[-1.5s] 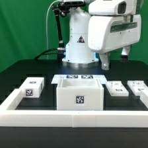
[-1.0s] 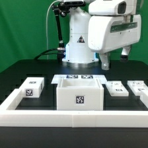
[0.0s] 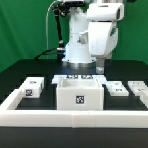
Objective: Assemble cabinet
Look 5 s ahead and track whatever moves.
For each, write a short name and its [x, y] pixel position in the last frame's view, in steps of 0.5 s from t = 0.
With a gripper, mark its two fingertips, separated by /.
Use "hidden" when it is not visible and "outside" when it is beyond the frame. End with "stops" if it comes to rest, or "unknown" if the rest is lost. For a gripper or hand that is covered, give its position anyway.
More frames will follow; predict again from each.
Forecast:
white cabinet body: [80, 93] [80, 93] [80, 93] [80, 93] [80, 93] [80, 93] [80, 93] [79, 92] [79, 92] [94, 99] [103, 101]
gripper: [102, 73]/[107, 66] [97, 76]/[95, 70] [94, 78]/[89, 71] [90, 80]/[86, 73] [85, 84]/[82, 76] [85, 86]/[84, 77] [86, 89]/[85, 82] [85, 86]/[85, 85] [85, 86]/[85, 85] [98, 91]/[97, 91] [106, 93]/[106, 93]

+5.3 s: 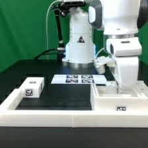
white cabinet body: [119, 103] [126, 103] stops
gripper: [117, 94]/[117, 94] [127, 94]/[127, 94] [128, 96]/[126, 92] [130, 100]/[124, 90] [129, 93]/[123, 83] [129, 76]/[126, 69] [137, 76]/[131, 69] [136, 77]/[132, 71] [140, 84]/[135, 76] [142, 89]/[138, 83] [139, 87]/[139, 86]

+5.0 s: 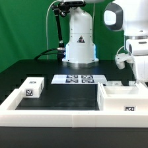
white cabinet door with handle: [139, 89] [139, 86] [137, 81] [132, 79] [126, 77] [126, 77] [126, 78] [127, 78] [128, 79] [129, 81] [130, 83]
gripper: [139, 87]/[139, 86] [139, 86]/[139, 86] [136, 73]/[135, 73] [128, 71]/[127, 71] [125, 74]/[125, 73] [124, 75]/[124, 74] [125, 75]/[125, 74] [126, 75]/[126, 75] [126, 76]/[126, 75] [127, 78]/[127, 77] [127, 79]/[127, 78]

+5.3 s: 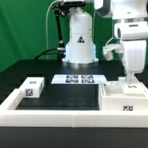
white cabinet door with handle: [131, 85] [136, 92] stops
gripper: [129, 81]/[129, 81] [134, 88]/[134, 87] [134, 89]/[134, 88] [136, 93]/[132, 85] [137, 91]/[132, 82] [132, 78]/[127, 71] [132, 79]/[127, 72] [118, 70]/[117, 64] [118, 74]/[116, 68] [121, 84]/[119, 77] [118, 88]/[117, 81]

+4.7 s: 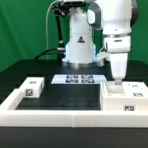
white cabinet door with handle: [117, 89] [116, 88] [115, 87] [114, 84] [113, 77] [110, 75] [110, 76] [111, 77] [111, 78] [112, 79] [113, 79]
gripper: [119, 87]/[117, 79] [118, 88]/[117, 81] [117, 85]/[117, 84] [117, 84]/[117, 83] [115, 74]/[115, 73] [110, 72]/[110, 72] [111, 74]/[111, 73] [112, 75]/[112, 74] [113, 75]/[113, 75] [114, 77]/[114, 76] [114, 77]/[114, 76]

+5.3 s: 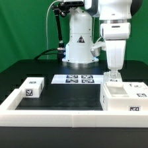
white cabinet door with handle: [113, 80] [112, 80] [113, 82] [115, 85] [116, 88] [118, 90] [118, 92] stops
gripper: [114, 77]/[114, 77] [112, 78]/[112, 77] [113, 79]/[112, 79] [114, 83]/[114, 82] [116, 85]/[115, 84] [117, 87]/[116, 86] [118, 90]/[117, 89] [119, 91]/[116, 88] [121, 95]/[114, 85] [116, 83]/[113, 75] [112, 79]/[113, 72]

